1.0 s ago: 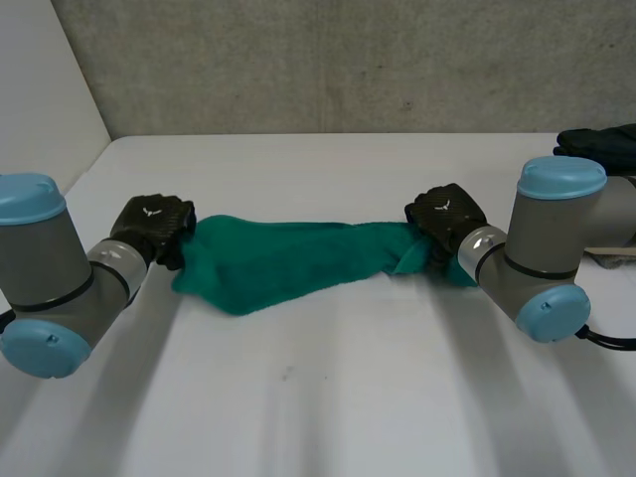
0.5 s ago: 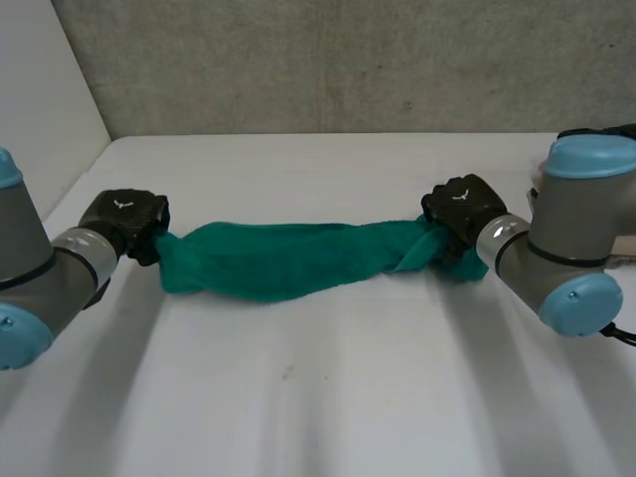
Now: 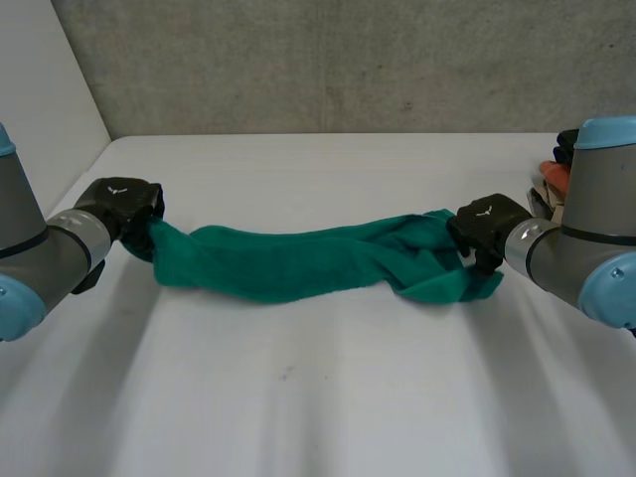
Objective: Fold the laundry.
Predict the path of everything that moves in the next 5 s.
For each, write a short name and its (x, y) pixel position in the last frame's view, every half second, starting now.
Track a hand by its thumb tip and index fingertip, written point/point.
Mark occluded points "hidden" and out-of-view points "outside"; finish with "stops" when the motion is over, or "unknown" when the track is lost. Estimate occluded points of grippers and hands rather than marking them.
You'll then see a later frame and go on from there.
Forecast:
green towel: (320, 259) (320, 259) (330, 263) (340, 264) (348, 254) (306, 198) (295, 186) (323, 214) (296, 217) (293, 87) (291, 222)
left robot hand: (151, 252)/(161, 221) (153, 244)/(163, 211) (151, 230)/(160, 200) (150, 223)/(161, 188) (156, 243)/(182, 173) (194, 274)/(215, 224) (181, 226)/(188, 204) (110, 155)/(115, 140) (131, 185)/(140, 179) outside (86, 318)/(101, 301)
right robot hand: (481, 271)/(464, 252) (479, 296)/(460, 268) (491, 230)/(476, 209) (497, 174)/(485, 156) (478, 152)/(465, 129) (429, 73)/(415, 35) outside outside (477, 145)/(465, 125) outside (527, 271)/(505, 252)

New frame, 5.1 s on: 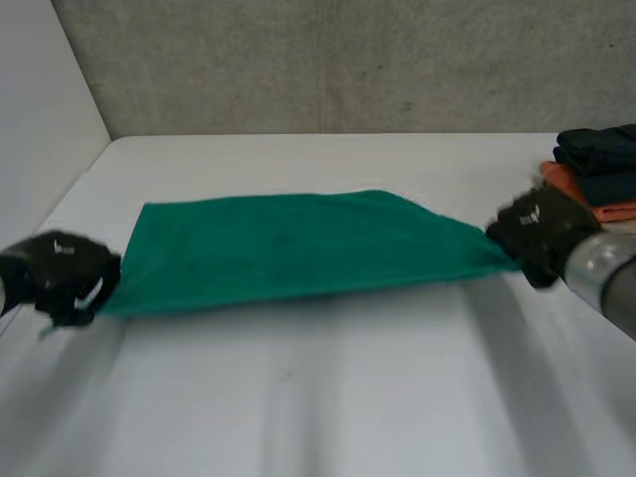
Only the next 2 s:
green towel: (291, 249) (306, 281) (313, 291) (320, 300) (326, 308)
left robot hand: (86, 318)/(101, 301) (123, 245)/(138, 230) (115, 292)/(131, 276) (108, 339)/(124, 323) (101, 377)/(118, 361)
right robot hand: (527, 271)/(505, 252) (503, 262)/(481, 243) (522, 296)/(496, 277) (542, 330)/(511, 311) (558, 358)/(523, 338)

